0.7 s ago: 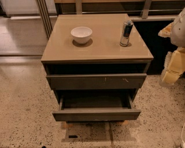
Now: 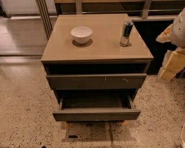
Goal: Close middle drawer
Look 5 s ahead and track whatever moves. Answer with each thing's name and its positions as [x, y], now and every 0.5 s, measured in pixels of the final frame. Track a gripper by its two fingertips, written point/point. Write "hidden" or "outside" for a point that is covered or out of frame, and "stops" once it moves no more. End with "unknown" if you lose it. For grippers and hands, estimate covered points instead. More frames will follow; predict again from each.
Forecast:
robot gripper: [157, 40]/[160, 81] [150, 63]/[152, 89] [142, 86]/[144, 98] [137, 103]/[138, 106] [135, 110]/[136, 112] [132, 116]/[134, 119] [129, 122]/[130, 125] [127, 125]/[127, 128] [126, 125]/[126, 129] [124, 124]/[124, 128] [121, 122]/[121, 124]

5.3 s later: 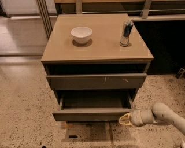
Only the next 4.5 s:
grey drawer: [96, 108] [96, 108] [96, 108] [96, 107] [96, 106] [96, 103] [96, 101] [95, 100] stops
robot gripper: [119, 120]/[119, 122] [118, 118]/[118, 121] [117, 116]/[117, 119] [117, 114]/[117, 117] [117, 111]/[117, 114] [117, 108]/[117, 110] [117, 104]/[118, 106] [116, 102]/[116, 104] [116, 102]/[116, 104] [116, 106]/[116, 108]

